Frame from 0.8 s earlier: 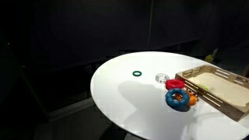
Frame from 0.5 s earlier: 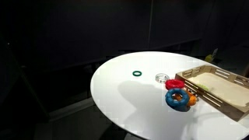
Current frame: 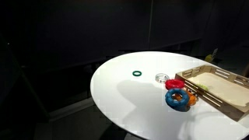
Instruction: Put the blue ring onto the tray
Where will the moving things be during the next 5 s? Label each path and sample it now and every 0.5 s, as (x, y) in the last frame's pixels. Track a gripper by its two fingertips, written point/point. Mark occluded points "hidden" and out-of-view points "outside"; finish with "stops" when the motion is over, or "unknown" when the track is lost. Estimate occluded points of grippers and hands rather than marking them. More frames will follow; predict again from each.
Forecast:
blue ring: (177, 98) (177, 98) (177, 98) (177, 98) (177, 98) (177, 98) (177, 98) (179, 99) (181, 98) (180, 92) (182, 84)
black robot gripper: outside outside (222, 46)/(233, 43) (201, 64)/(214, 57) (194, 73)/(209, 64) (188, 80)/(203, 72) (181, 87)/(196, 80) (182, 94)/(191, 89) (183, 96)/(188, 92) (183, 90)/(187, 87) (185, 83)/(189, 80)

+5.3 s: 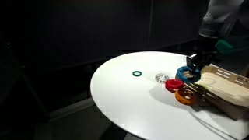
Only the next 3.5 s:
blue ring: (188, 75) (206, 72) (217, 79) (221, 86) (225, 92) stops
black robot gripper: (191, 74)/(195, 71) (209, 72)/(213, 70) (220, 79)/(224, 76) (220, 81)/(233, 77) (221, 82)/(240, 79) outside outside outside

